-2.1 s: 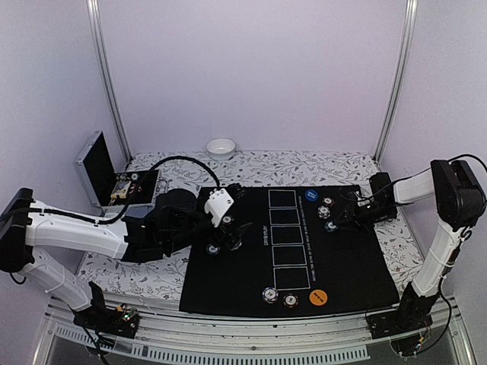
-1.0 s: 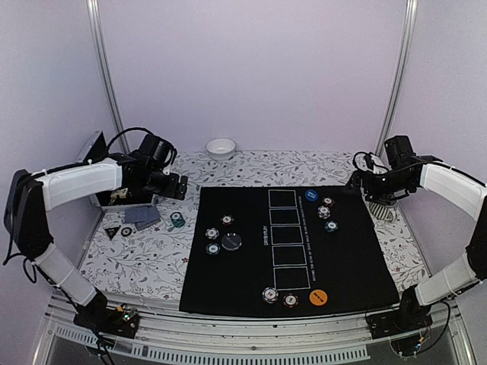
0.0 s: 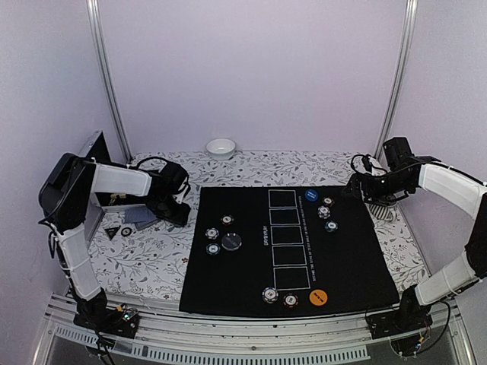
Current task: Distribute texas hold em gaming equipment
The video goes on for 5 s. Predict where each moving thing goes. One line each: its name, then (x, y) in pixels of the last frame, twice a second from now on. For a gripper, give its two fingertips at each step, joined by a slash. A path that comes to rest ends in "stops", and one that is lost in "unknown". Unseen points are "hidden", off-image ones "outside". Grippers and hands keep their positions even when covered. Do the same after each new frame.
left gripper: (181, 226)/(188, 217) (182, 228)/(188, 218) (182, 227)/(188, 217) (183, 224)/(189, 214) (182, 224)/(188, 214) (180, 223)/(186, 213) (178, 221)/(184, 212) (196, 233)/(206, 224) (229, 296)/(250, 290) (234, 307)/(255, 302) (234, 304)/(255, 298)

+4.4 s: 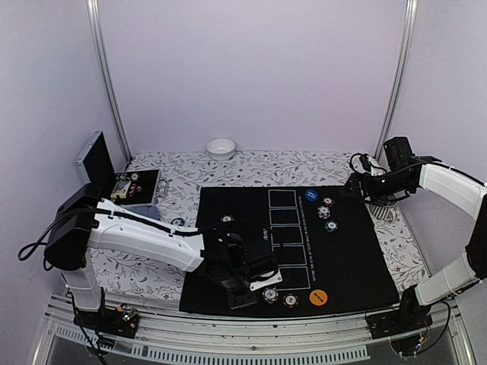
left gripper: (234, 307)/(255, 303) (234, 304)/(255, 299) (234, 301)/(255, 295) (234, 300)/(255, 294) (235, 299)/(257, 293) (236, 293)/(259, 285) (215, 248)/(234, 235) (181, 213)/(187, 201) (182, 226)/(188, 216) stops

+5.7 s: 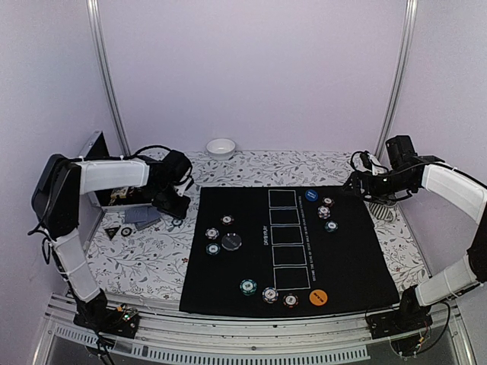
teal poker chip stack: hidden (248, 265) (249, 280) (249, 282) (248, 284) (248, 285) (248, 284) hidden hidden (247, 286) hidden
left gripper: (181, 219)/(187, 210) (226, 276)/(249, 267) (234, 287)/(257, 280) (234, 291)/(257, 284) (234, 295)/(256, 288) (234, 298)/(255, 291) (233, 298)/(255, 291) (231, 298)/(257, 291) (238, 297)/(262, 286) (252, 293)/(269, 275) (254, 298)/(266, 281)

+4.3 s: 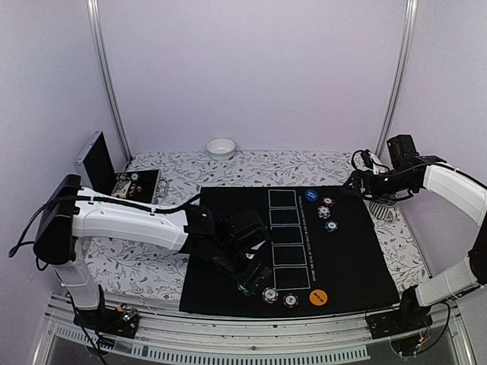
left gripper: (251, 292)/(270, 273) (253, 296)/(267, 279) (256, 300)/(264, 286) (253, 299)/(262, 285) (253, 299)/(262, 285) (254, 300)/(263, 284) (253, 301)/(263, 284) (255, 302)/(265, 285) (251, 258)/(263, 236) (200, 242)/(214, 223) (146, 229)/(162, 213)

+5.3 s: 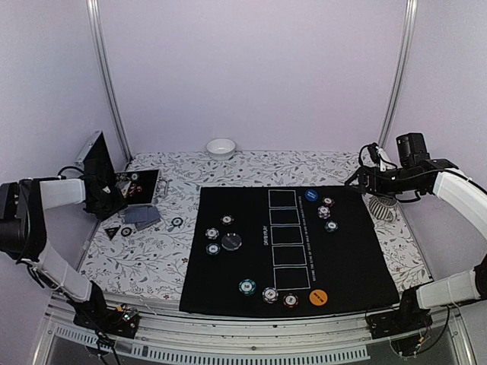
left gripper: (109, 220)/(126, 207) (111, 227)/(129, 215) (115, 229)/(133, 217) (118, 229)/(138, 217) (122, 230)/(143, 218) (126, 229)/(147, 218) (122, 224)/(145, 213) (120, 210)/(146, 201) (131, 209)/(151, 200) (141, 210)/(156, 200) (137, 219)/(153, 209)

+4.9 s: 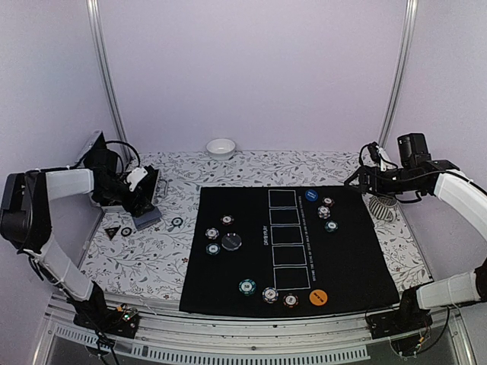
blue-backed card deck: (147, 217) (147, 217) (147, 217) (147, 217) (147, 217) (148, 216) (151, 216) (177, 208) (219, 211) (236, 216) (239, 216)
left gripper: (137, 217)/(153, 208) (137, 226)/(152, 213) (138, 227)/(153, 207) (140, 229)/(155, 205) (142, 230)/(157, 202) (145, 229)/(160, 201) (149, 227)/(165, 201) (171, 219)/(194, 193) (204, 220)/(237, 198) (218, 222)/(255, 201) (221, 222)/(258, 200)
right gripper: (345, 188)/(344, 183) (345, 189)/(344, 184) (344, 189)/(343, 185) (344, 189)/(343, 185) (344, 189)/(343, 185) (344, 189)/(343, 185) (344, 189)/(343, 184) (343, 184)/(342, 179) (313, 199)/(312, 193) (273, 209)/(273, 200) (246, 213)/(248, 203)

